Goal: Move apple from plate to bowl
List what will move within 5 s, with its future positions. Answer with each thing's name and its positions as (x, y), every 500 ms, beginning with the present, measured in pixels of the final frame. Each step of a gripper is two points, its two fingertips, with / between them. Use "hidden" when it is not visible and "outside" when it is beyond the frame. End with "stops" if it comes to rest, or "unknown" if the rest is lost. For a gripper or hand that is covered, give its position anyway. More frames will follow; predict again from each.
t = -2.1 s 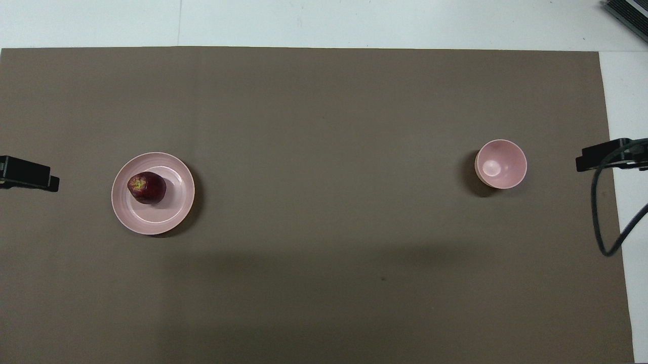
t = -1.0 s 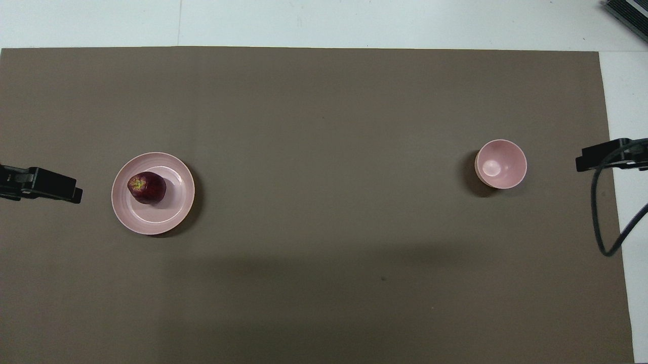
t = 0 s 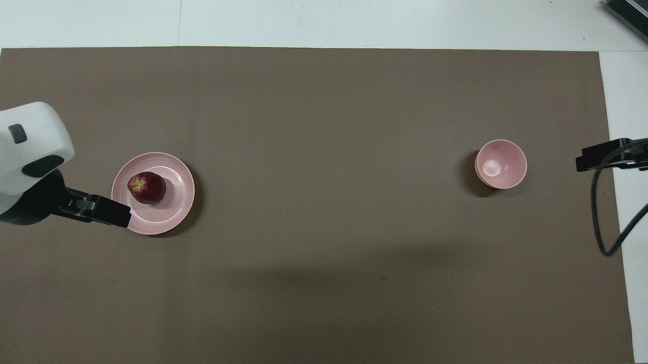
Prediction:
robot's left gripper: (123, 222)/(66, 210) (115, 217)/(59, 207) (123, 210)/(69, 202) (132, 207)/(80, 200) (136, 203)/(89, 195) (133, 181)/(90, 176) (152, 178)/(114, 176) (159, 183)/(122, 182) (161, 188)/(125, 188) (158, 188)/(130, 190) (148, 192)/(118, 194)

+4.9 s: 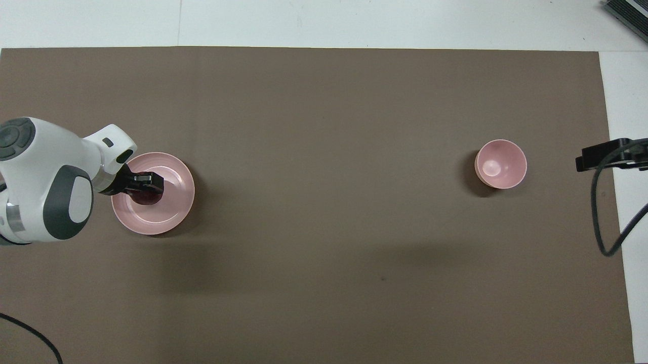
dark red apple: (145, 188) (130, 193) (142, 206) (162, 213) (245, 227) (289, 213) (307, 201) (318, 195) (323, 195) (326, 195) (335, 197)
robot's left gripper: (153, 190)/(125, 192) (138, 191)/(105, 194) (146, 203)/(111, 206) (200, 209)/(166, 221) (260, 218)/(226, 239) (304, 201)/(277, 233) (324, 181)/(306, 221) (331, 176)/(316, 217) (334, 175)/(320, 218) (339, 174)/(325, 218) (346, 175)/(332, 220)
robot's right gripper: (636, 164)/(579, 164) (636, 164)/(579, 164) (636, 164)/(579, 164) (636, 164)/(579, 164) (636, 164)/(579, 164) (636, 164)/(579, 164) (628, 171)/(572, 172) (562, 163)/(513, 167) (477, 179)/(445, 186) (413, 181)/(400, 188) (366, 172)/(355, 176)

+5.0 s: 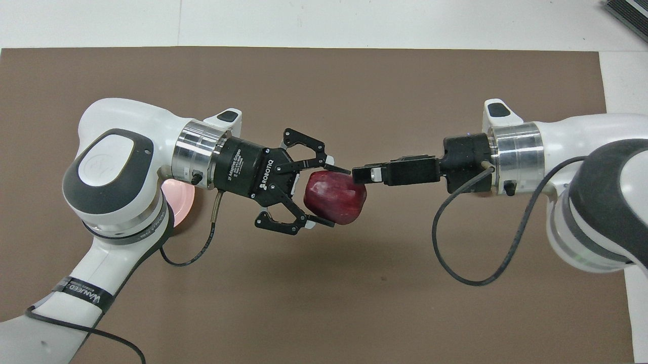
dark red apple: (335, 197) (343, 197) (345, 196) (346, 196) (346, 196) (346, 196) (347, 194) (377, 181) (436, 176) (503, 180) (546, 183)
robot's left gripper: (347, 176)/(333, 220) (357, 177)/(343, 222) (359, 175)/(345, 220) (360, 175)/(346, 221) (359, 175)/(346, 220) (359, 175)/(346, 220) (355, 159)/(339, 219) (346, 159)/(330, 216) (331, 165)/(309, 217) (307, 172)/(279, 214) (277, 163)/(244, 195)
robot's right gripper: (365, 172)/(355, 176) (358, 176)/(347, 181) (351, 179)/(339, 185) (342, 180)/(331, 184) (341, 181)/(330, 183) (341, 181)/(330, 182) (341, 180)/(330, 179) (372, 167)/(359, 166) (442, 161)/(426, 162) (502, 165)/(478, 171) (548, 166)/(520, 176)

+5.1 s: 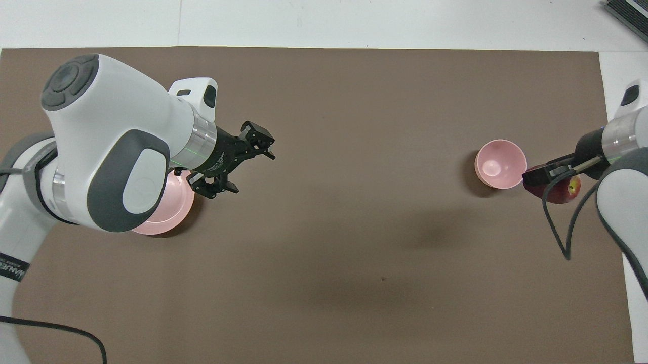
dark red apple: (552, 183) (535, 169) (522, 166) (506, 163) (500, 170) stops
robot's left gripper: (272, 158)/(238, 189) (257, 143)/(222, 172) (257, 143)/(222, 172) (257, 144)/(222, 172) (258, 144)/(223, 172) (256, 143)/(220, 170) (244, 145)/(204, 164) (193, 162)/(146, 174) (114, 161)/(60, 168) (78, 162)/(21, 171) (84, 176)/(26, 182)
robot's right gripper: (552, 167)/(524, 177) (537, 155)/(512, 166) (517, 151)/(494, 161) (509, 141)/(484, 153) (525, 122)/(490, 135) (542, 122)/(500, 129) (585, 139)/(536, 144) (595, 148)/(544, 153) stops

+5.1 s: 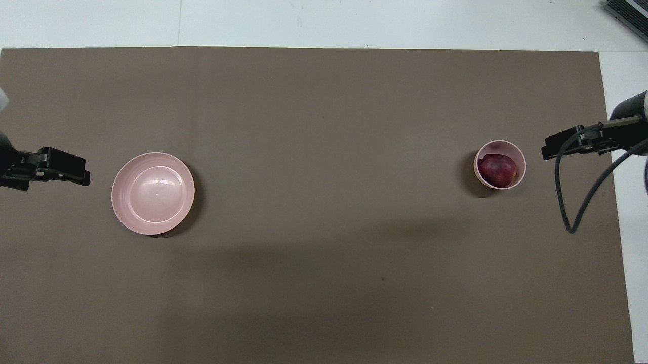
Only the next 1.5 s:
robot's left gripper: (83, 178)/(24, 183) (68, 180)/(7, 182) (62, 183)/(0, 181) (60, 183)/outside

